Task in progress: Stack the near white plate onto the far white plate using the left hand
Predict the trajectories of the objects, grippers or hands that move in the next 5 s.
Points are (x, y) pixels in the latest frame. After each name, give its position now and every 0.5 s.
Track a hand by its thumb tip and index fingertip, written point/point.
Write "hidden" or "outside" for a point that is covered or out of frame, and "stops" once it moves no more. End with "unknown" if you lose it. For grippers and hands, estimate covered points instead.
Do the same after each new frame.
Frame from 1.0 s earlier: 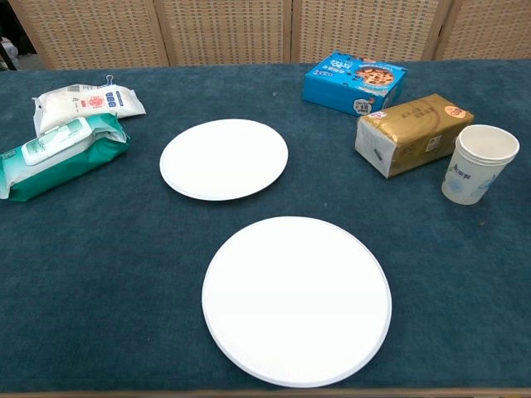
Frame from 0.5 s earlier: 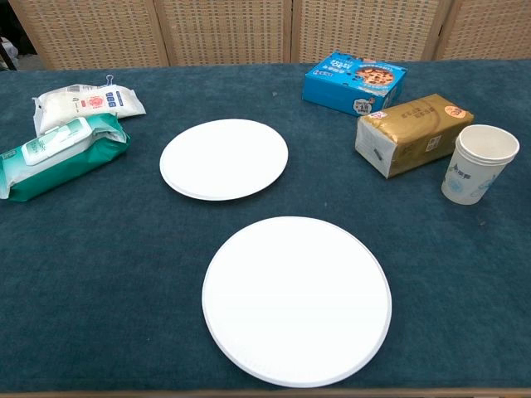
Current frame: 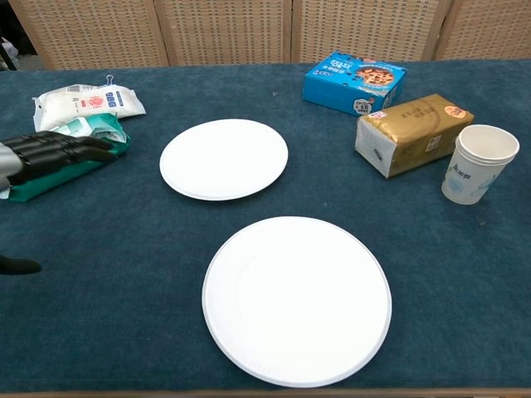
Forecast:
white paper plate: (296, 301) (296, 301) (296, 301) (296, 300) (297, 296) (299, 268) (280, 209) (252, 133) (234, 85) (223, 92) (193, 123)
left robot hand: (40, 268)/(116, 158) (157, 311)/(244, 220) (199, 316)/(282, 242) (214, 317)/(287, 258) (219, 306)/(269, 274) (229, 249)/(252, 240) (224, 166)/(236, 163) (203, 93)/(212, 78) (188, 51)/(195, 31) (181, 64)/(187, 46) (148, 101)/(156, 97)

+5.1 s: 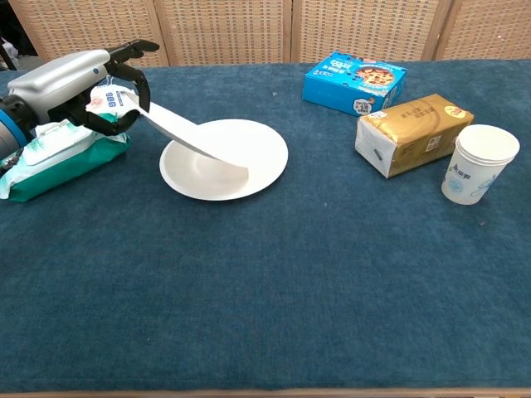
white paper plate: (183, 133) (189, 153) (203, 157) (213, 159) (213, 159) (213, 159) (213, 159) (219, 158) stops
left robot hand: (137, 112)/(145, 112) (136, 162)/(166, 111) (147, 176)/(182, 105) (138, 191)/(180, 110) (98, 201)/(154, 110) (68, 245)/(141, 142) (136, 255)/(202, 167) (167, 253)/(221, 174) (178, 242)/(226, 165) (135, 208)/(181, 122) (52, 147)/(86, 36)

